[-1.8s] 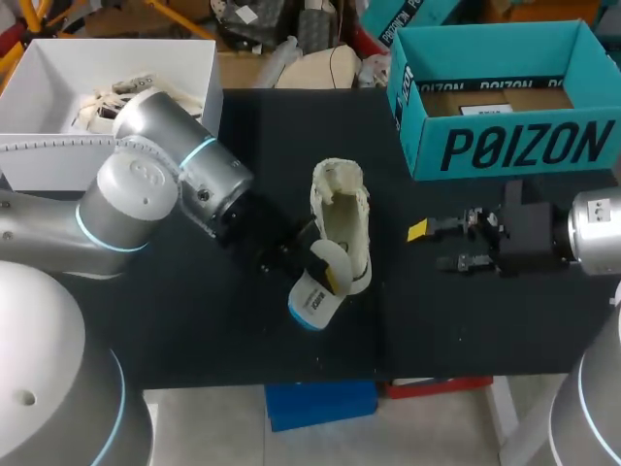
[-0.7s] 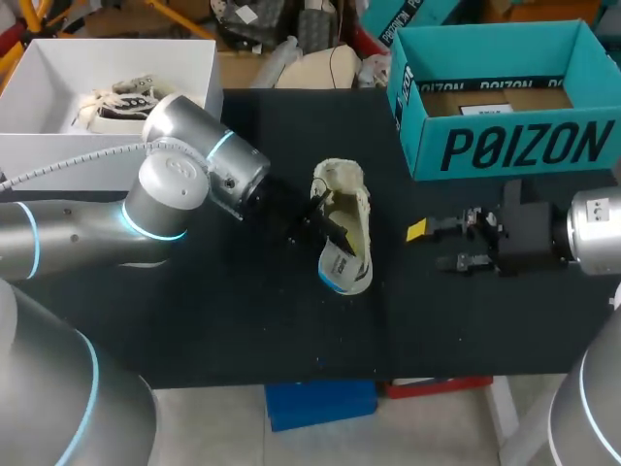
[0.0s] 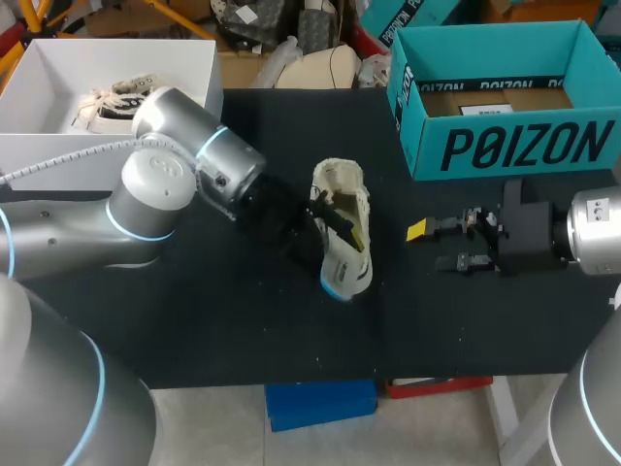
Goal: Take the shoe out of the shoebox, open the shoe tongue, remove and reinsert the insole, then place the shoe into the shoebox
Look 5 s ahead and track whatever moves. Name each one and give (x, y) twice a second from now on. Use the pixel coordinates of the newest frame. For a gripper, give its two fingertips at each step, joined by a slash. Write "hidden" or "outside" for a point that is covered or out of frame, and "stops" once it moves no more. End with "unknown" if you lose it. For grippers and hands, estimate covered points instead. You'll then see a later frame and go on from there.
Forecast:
white insole with blue heel: (343, 251) (343, 240) (343, 229) (343, 224) (343, 227) (344, 227) stops
robot's left gripper: (366, 245)/(344, 272) (346, 261)/(343, 265) (345, 252)/(343, 255) (351, 237)/(345, 246) (363, 228)/(340, 263) (348, 248)/(343, 254) (349, 242)/(347, 244) (347, 252)/(345, 254) (370, 226)/(344, 243) (363, 220)/(339, 226) (347, 248)/(347, 248)

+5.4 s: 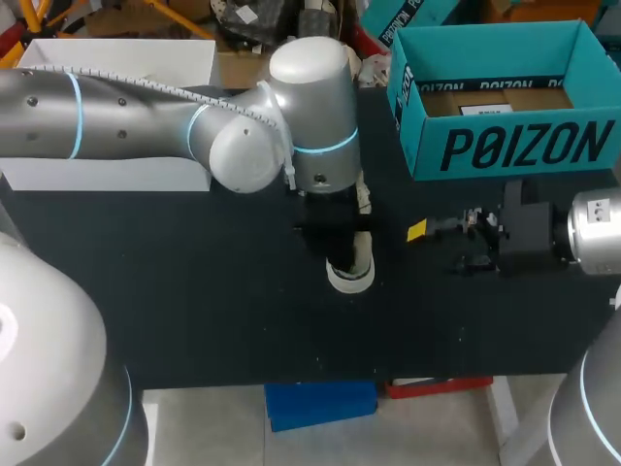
robot's left gripper: (350, 267)/(350, 267) (360, 253)/(360, 253) (344, 178)/(344, 178) (320, 132)/(320, 132) (341, 143)/(341, 143) (375, 171)/(375, 171) (359, 188)/(359, 188) (373, 156)/(373, 156) (322, 160)/(322, 160) (337, 188)/(337, 188) (344, 202)/(344, 202)

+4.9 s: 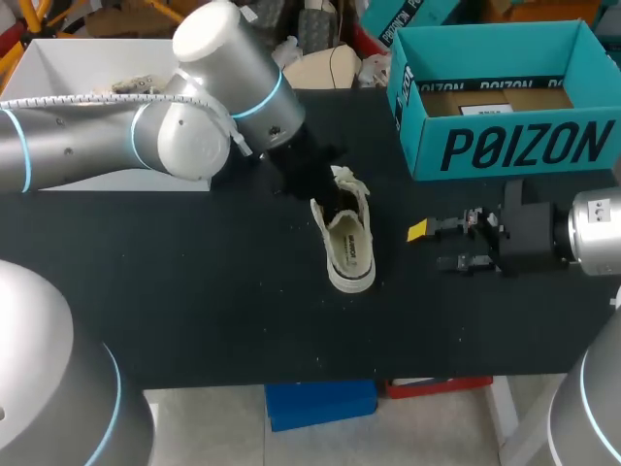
robot's left gripper: (342, 201)/(342, 201) (339, 184)/(330, 189) (318, 159)/(287, 193) (306, 165)/(289, 208) (265, 163)/(263, 205) (248, 160)/(244, 205) stops
robot's right gripper: (410, 235)/(435, 261) (411, 235)/(435, 261) (411, 235)/(435, 261) (411, 235)/(435, 261) (411, 235)/(435, 261) (413, 227)/(439, 249) (393, 195)/(431, 209) (371, 177)/(415, 182) (359, 177)/(406, 176) (364, 195)/(401, 190) (365, 210)/(394, 206)

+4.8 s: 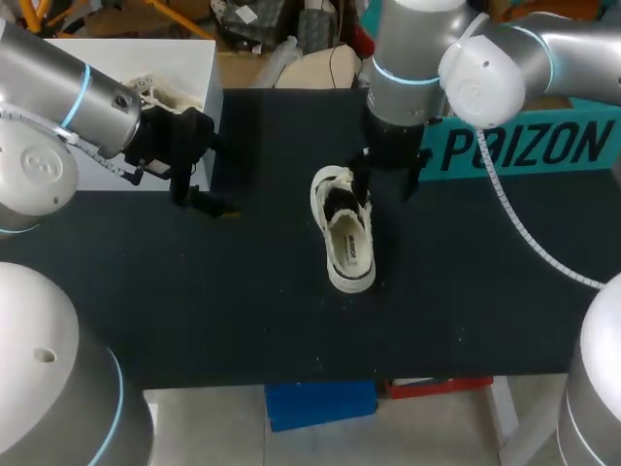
black and white canvas shoe: (343, 228) (343, 228) (347, 228) (354, 210) (387, 173) (421, 136) (459, 98) (503, 66) (521, 65) (521, 81) (513, 102)
white insole with blue heel: (344, 233) (344, 233) (348, 234) (355, 215) hidden hidden hidden hidden hidden hidden hidden
robot's right gripper: (365, 203)/(399, 197) (363, 219)/(384, 215) (370, 229)/(380, 228) (377, 212)/(379, 211) (416, 129)/(416, 128) (415, 94)/(416, 93) (459, 83)/(459, 82) (509, 45)/(509, 44) (526, 47)/(526, 46) (527, 69)/(527, 68) (515, 94)/(515, 93)

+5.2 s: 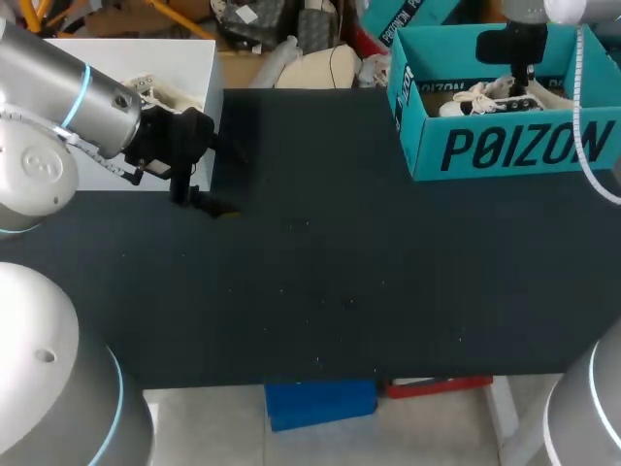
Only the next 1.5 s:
robot's right gripper: (512, 103)/(512, 102) (506, 118)/(506, 113) (516, 93)/(518, 84) (504, 60)/(511, 44)

